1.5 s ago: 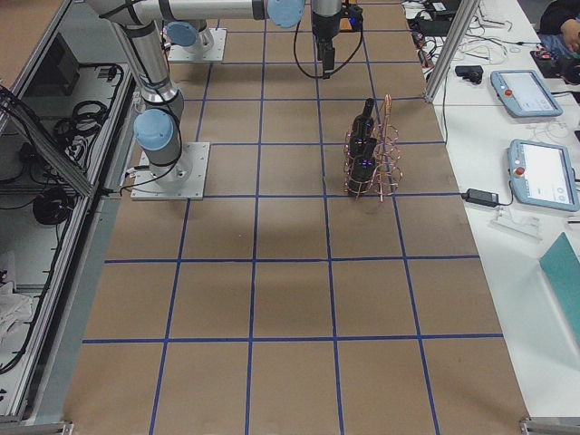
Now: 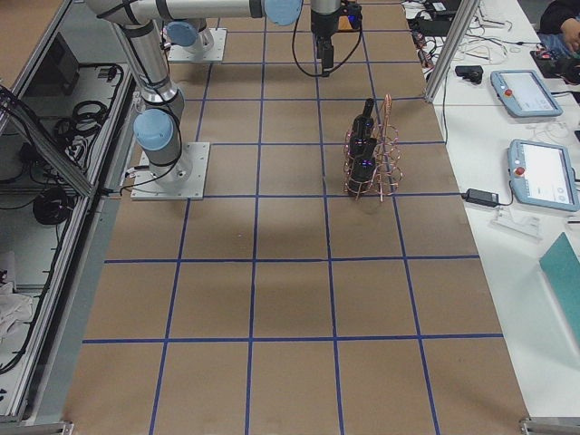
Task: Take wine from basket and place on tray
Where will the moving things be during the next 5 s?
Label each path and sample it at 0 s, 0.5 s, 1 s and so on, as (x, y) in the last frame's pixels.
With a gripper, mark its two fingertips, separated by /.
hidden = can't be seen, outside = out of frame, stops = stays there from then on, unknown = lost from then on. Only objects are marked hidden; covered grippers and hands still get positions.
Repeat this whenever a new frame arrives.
robot's right gripper: (320, 59)/(326, 76) (320, 60)/(325, 77) (321, 60)/(326, 77) (327, 65)/(333, 82) (340, 83)/(348, 100) (355, 102)/(364, 119) (361, 114)/(370, 130) (360, 118)/(368, 134) (355, 119)/(363, 136) (354, 121)/(361, 135) (359, 129)/(359, 129)

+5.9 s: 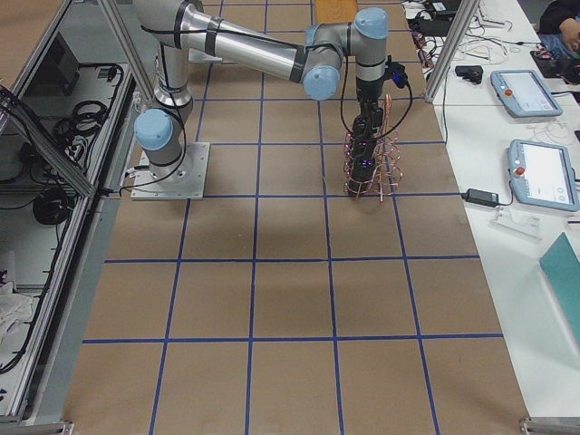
dark wine bottle: (361, 150) (361, 150) (361, 150) (361, 150) (361, 150) (361, 148) (361, 147) (359, 139) (350, 117) (341, 94) (331, 73)
robot's right gripper: (365, 117)/(373, 132) (368, 118)/(375, 132) (368, 122)/(374, 134) (369, 125)/(375, 137) (370, 124)/(374, 136) (370, 127)/(373, 135) (369, 127)/(372, 134) (366, 119)/(369, 126) (351, 91)/(354, 98) (339, 62)/(342, 69) (328, 42)/(329, 48)

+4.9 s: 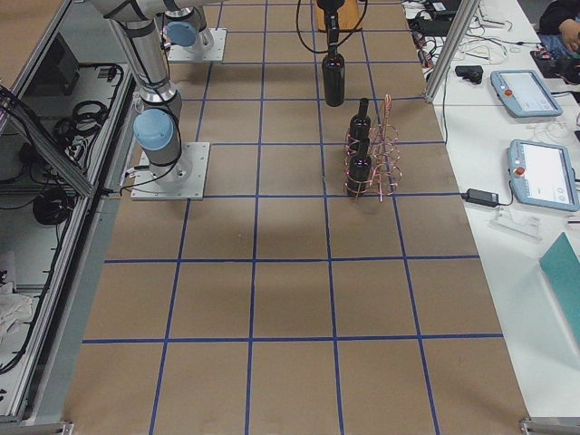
dark wine bottle: (333, 76) (321, 60) (309, 55) (300, 52) (295, 53) stops
robot's left gripper: outside outside outside outside outside outside outside outside outside outside/(292, 12) (293, 11)/(295, 23)
robot's right gripper: (331, 45)/(332, 51) (318, 32)/(318, 37) (305, 28)/(305, 33) (297, 27)/(296, 32) (291, 30)/(290, 35) (290, 32)/(290, 37) (293, 21)/(292, 32) (311, 21)/(308, 37) (331, 40)/(329, 57) (330, 49)/(332, 66) (323, 50)/(328, 67)

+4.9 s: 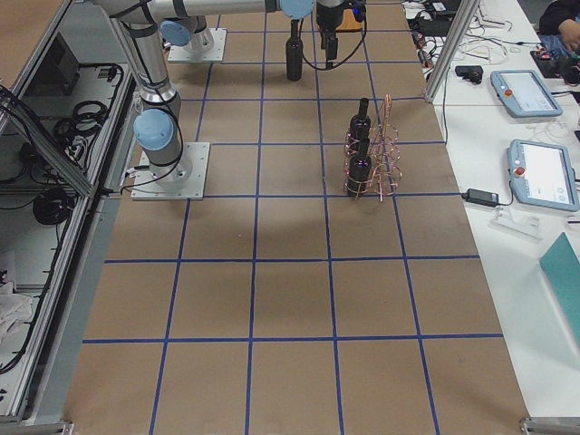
dark wine bottle: (295, 56) (295, 56) (295, 56) (295, 56) (295, 56) (295, 56) (296, 52) (298, 47) (301, 41) hidden hidden
robot's left gripper: (292, 9)/(294, 22) (294, 16)/(296, 28) (293, 20)/(295, 31) (293, 22)/(295, 33) (294, 24)/(296, 34) (293, 26)/(295, 34) (292, 27)/(293, 36) (290, 30)/(291, 34) (292, 22)/(292, 26) outside outside
robot's right gripper: (325, 50)/(329, 67) (320, 50)/(325, 67) (318, 52)/(322, 68) (317, 57)/(322, 72) (319, 51)/(323, 66) (318, 46)/(321, 62) (316, 45)/(319, 62) (313, 49)/(316, 65) (311, 46)/(315, 63) stops

